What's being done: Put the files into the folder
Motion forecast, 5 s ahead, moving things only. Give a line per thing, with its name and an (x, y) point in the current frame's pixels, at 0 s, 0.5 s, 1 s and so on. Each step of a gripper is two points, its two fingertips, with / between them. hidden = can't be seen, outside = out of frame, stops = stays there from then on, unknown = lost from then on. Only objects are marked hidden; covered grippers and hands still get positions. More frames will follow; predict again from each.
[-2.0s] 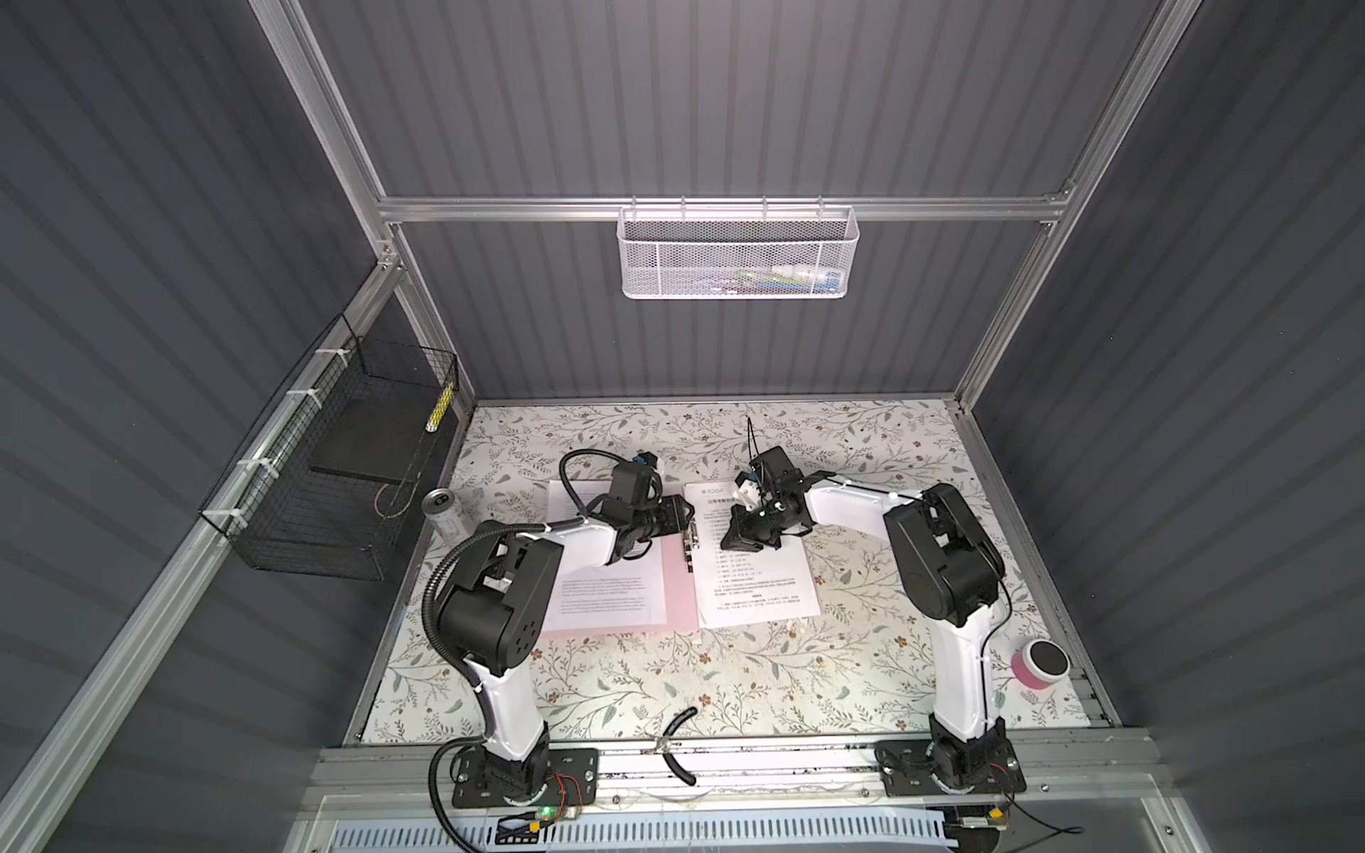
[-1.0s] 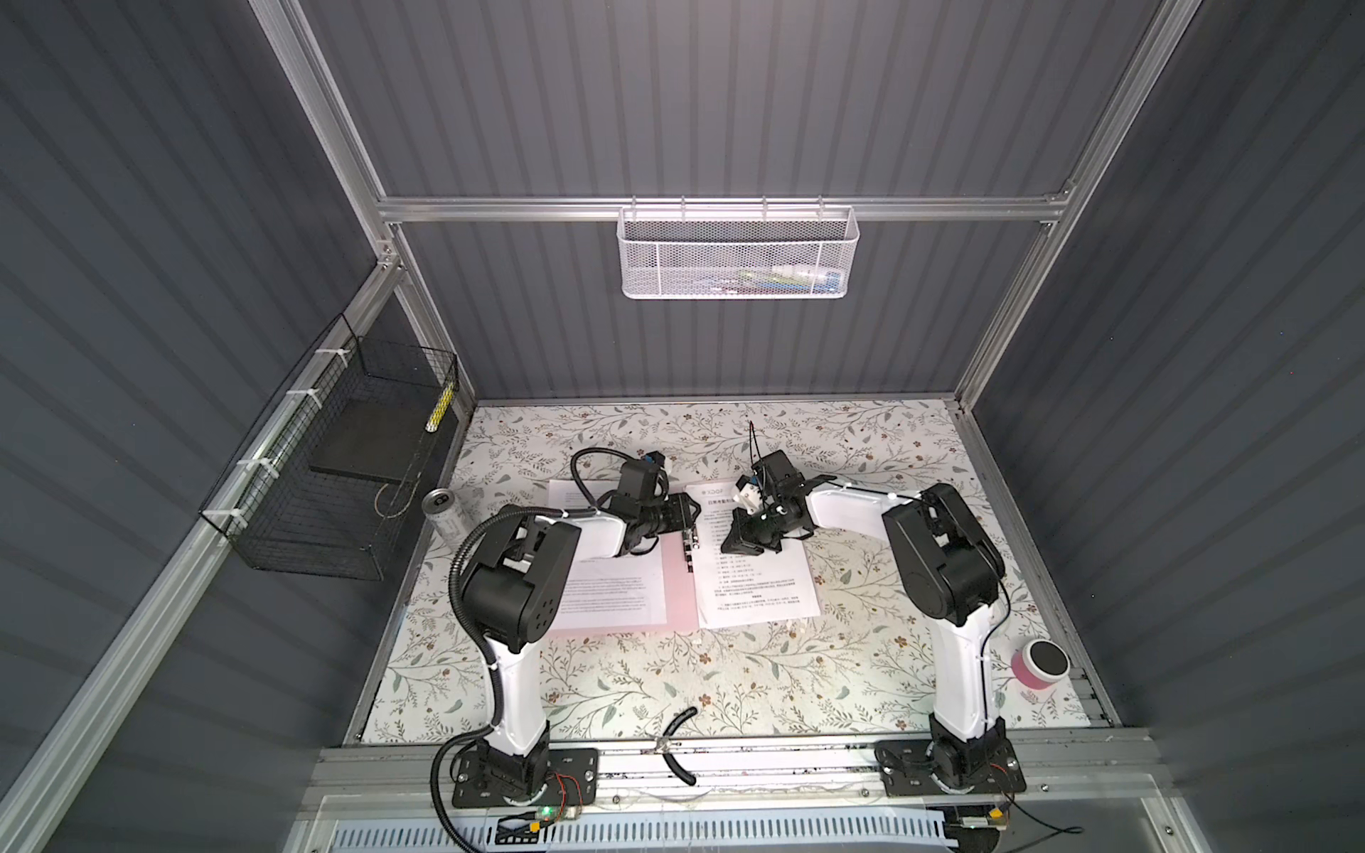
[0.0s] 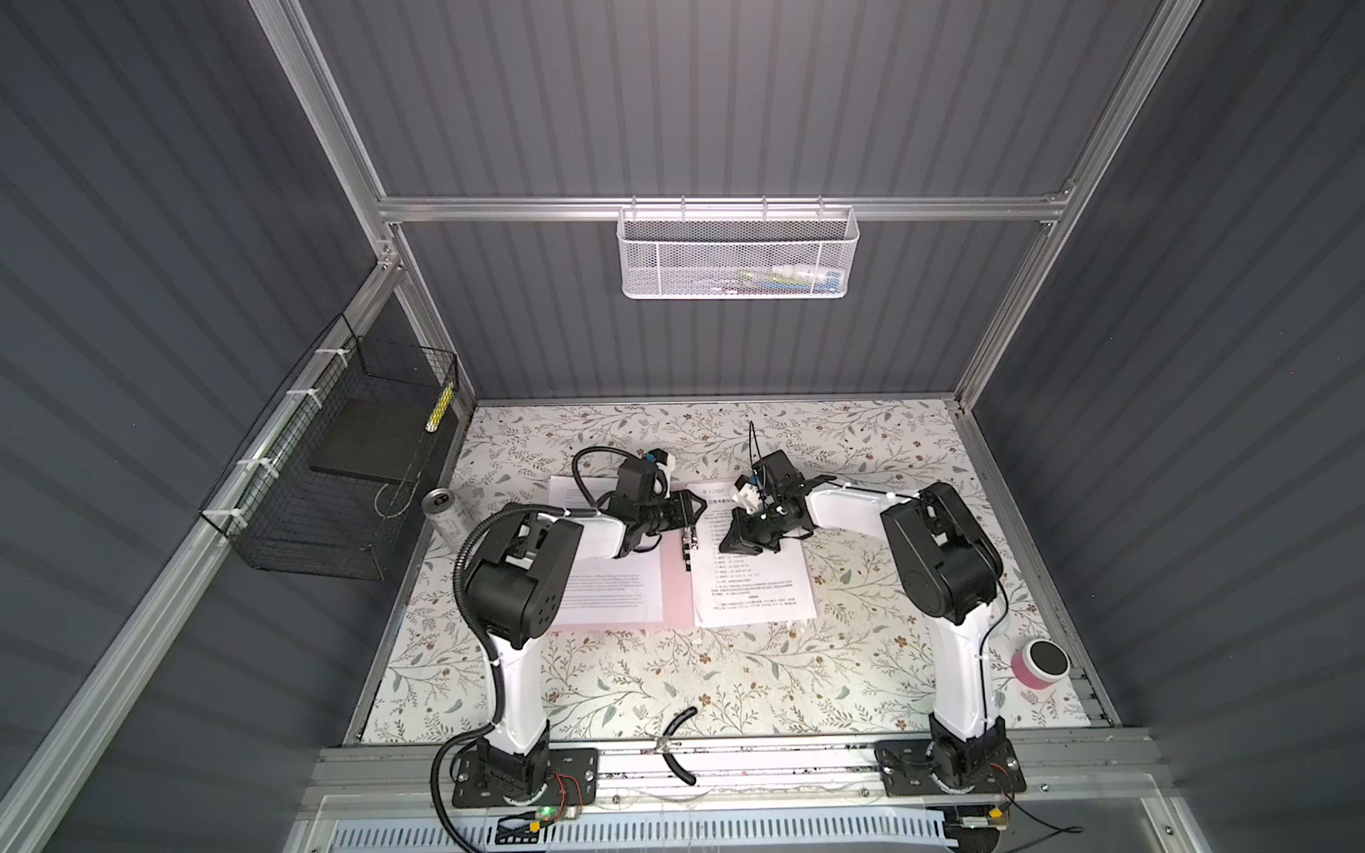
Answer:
robot's left gripper: (691, 508)/(707, 504) (688, 511)/(704, 507) (685, 518)/(700, 516) (672, 536)/(686, 533) (647, 572)/(660, 569) (639, 588)/(650, 585) stops
robot's right gripper: (720, 550)/(721, 551) (719, 549)/(720, 549) (721, 548)/(721, 548) (703, 531)/(710, 534) (687, 539)/(694, 544) (683, 545)/(689, 549) stops

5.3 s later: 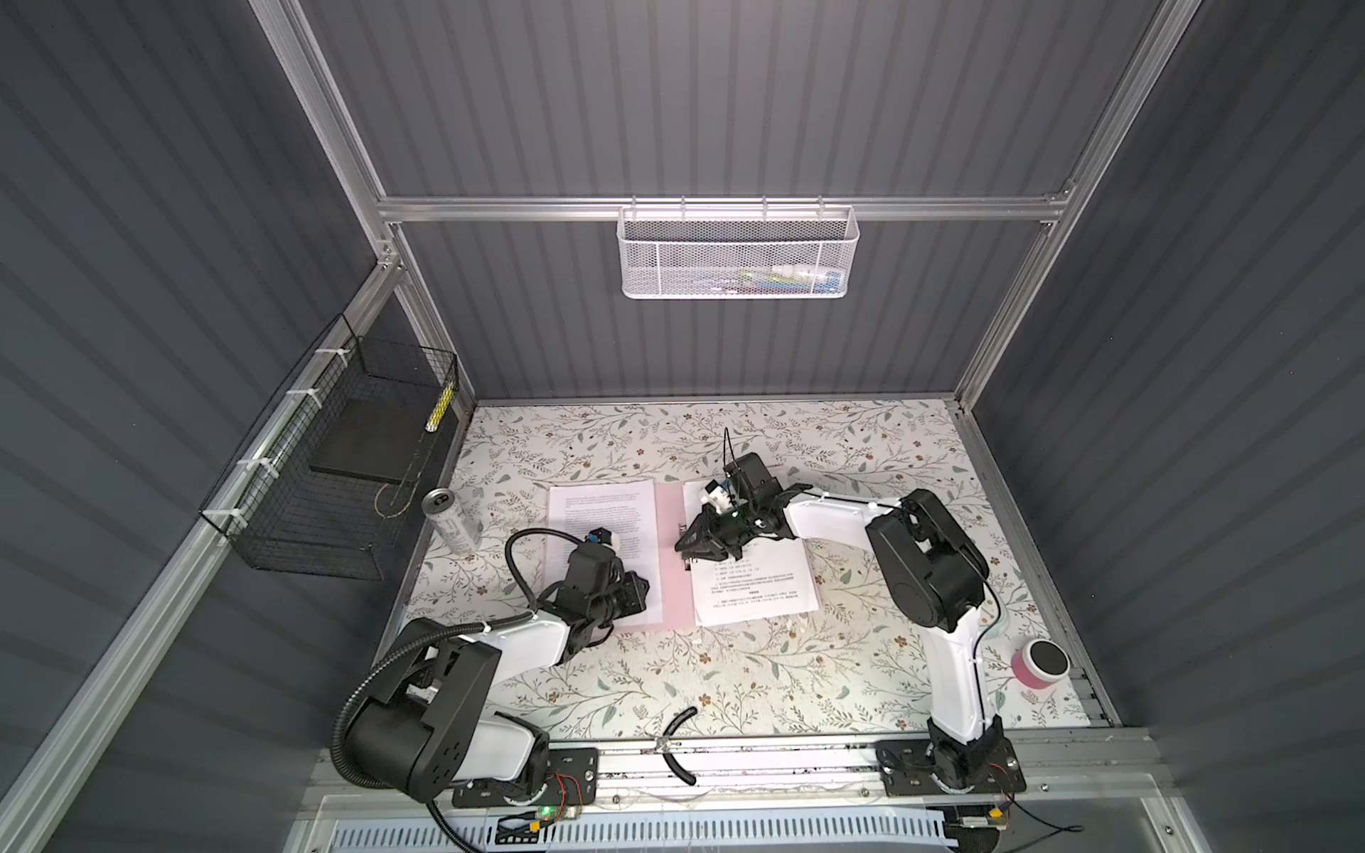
robot's left gripper: (640, 588)/(648, 586) (640, 588)/(648, 586) (640, 588)/(647, 585) (640, 586)/(648, 584) (643, 583)/(650, 580) (645, 580)/(651, 578) (646, 579)/(652, 577) (647, 576)/(653, 575) (634, 575)/(659, 568) (576, 527)/(612, 516) (546, 550)/(587, 531)
robot's right gripper: (675, 549)/(682, 554) (676, 550)/(681, 554) (677, 550)/(683, 555) (679, 549)/(684, 553) (684, 557)/(685, 557) (689, 562)/(690, 563) (691, 568)/(692, 568) (687, 566)/(688, 566) (685, 566)/(686, 566) (708, 559)/(709, 559) (712, 563)/(713, 563)

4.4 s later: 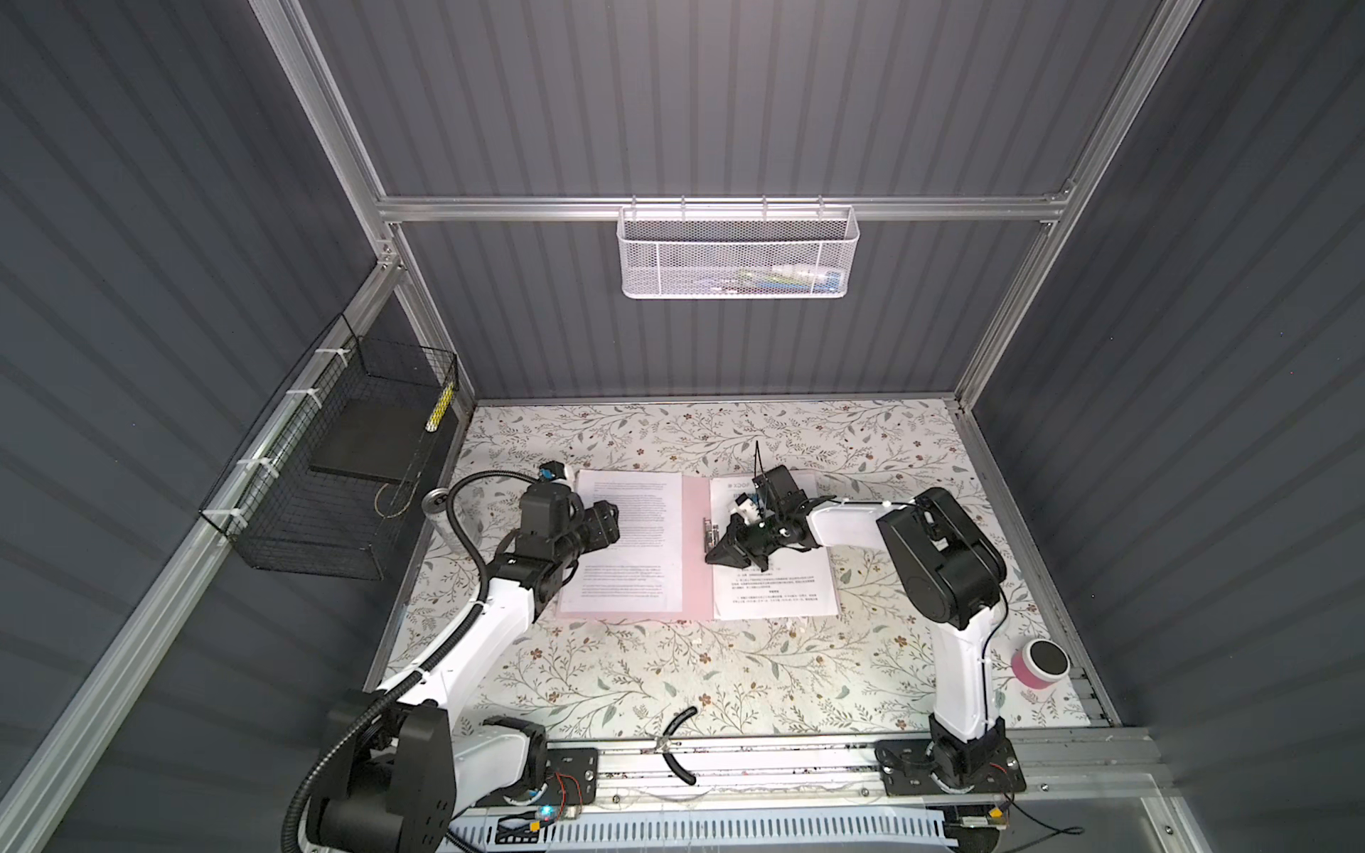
white printed document: (772, 548) (775, 548) (775, 548) (774, 548) (774, 548) (769, 549) (756, 549) (741, 550) (736, 552) (750, 550) (756, 548)
robot's left gripper: (583, 521)/(617, 511) (547, 544)/(589, 526) (555, 565)/(591, 543) (571, 570)/(598, 549) (588, 556)/(604, 539) (589, 542)/(599, 531) (581, 542)/(591, 534) (572, 526)/(579, 521) (576, 523)/(581, 520) (576, 533)/(585, 528) (580, 526)/(596, 517)
robot's right gripper: (706, 561)/(707, 561) (713, 562)/(713, 563) (710, 563)/(710, 564) (709, 563)/(710, 563) (709, 563)/(710, 563) (705, 566)/(705, 567) (702, 557)/(709, 565) (703, 532)/(715, 544) (742, 531)/(756, 545) (778, 530)/(796, 543) (779, 530)/(797, 543)

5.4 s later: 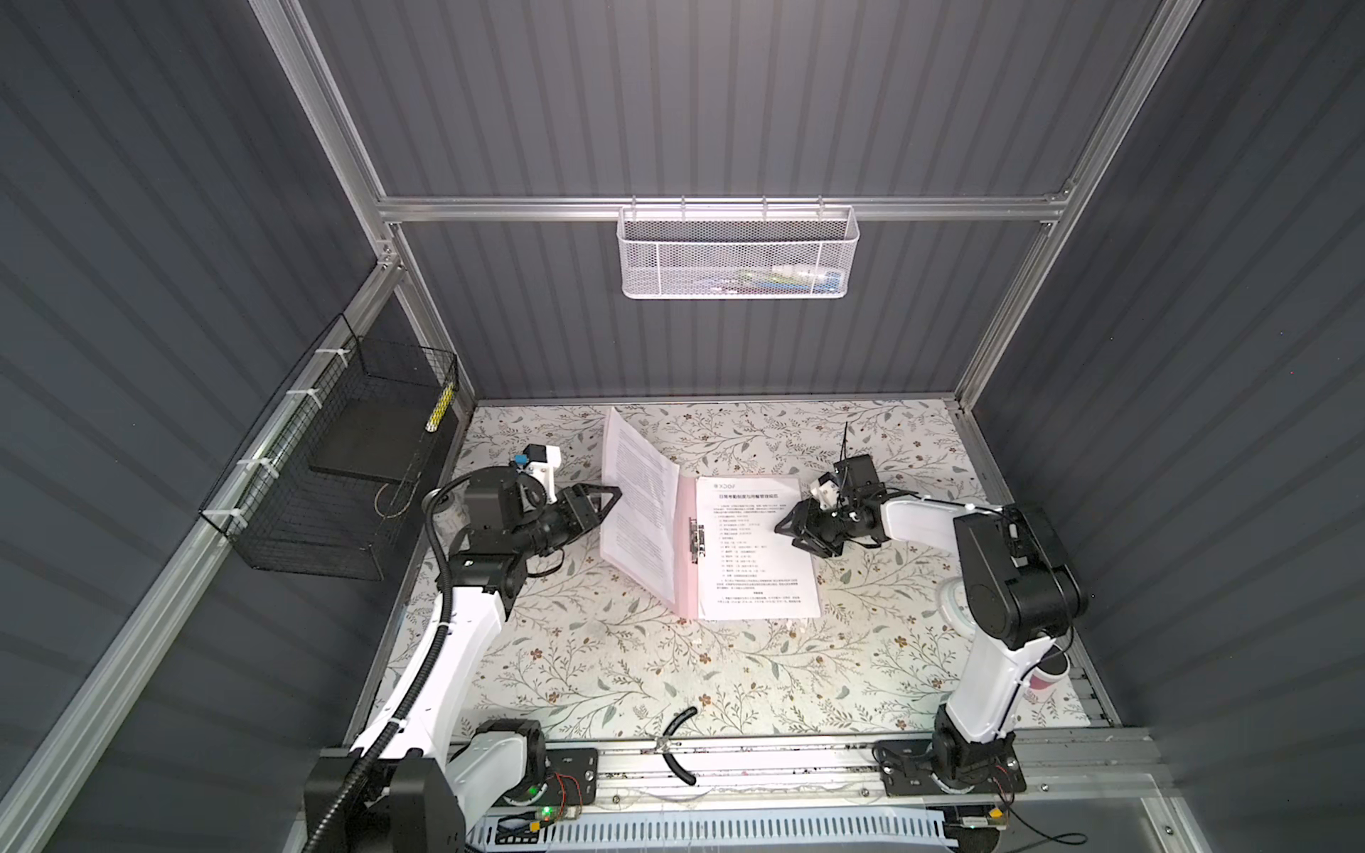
pink folder: (706, 533) (734, 534) (749, 534) (757, 539) (764, 547) (760, 550) (741, 549) stops
robot's left gripper: (608, 501)/(621, 492) (665, 488)/(676, 482) (735, 502)/(745, 499) (742, 521)/(750, 519) (743, 544)/(750, 543) (737, 551)/(743, 551) (728, 550)/(735, 550) (705, 534)/(725, 534) (593, 507)/(648, 509) (536, 501)/(588, 498) (530, 524)/(580, 521)
robot's right gripper: (775, 531)/(792, 544) (770, 530)/(785, 543) (800, 538)/(814, 555) (834, 524)/(848, 546) (833, 520)/(849, 542) (808, 514)/(823, 533) (778, 509)/(793, 525) (792, 504)/(813, 521) (840, 478)/(881, 495) (841, 504)/(893, 508) (915, 478)/(969, 494)

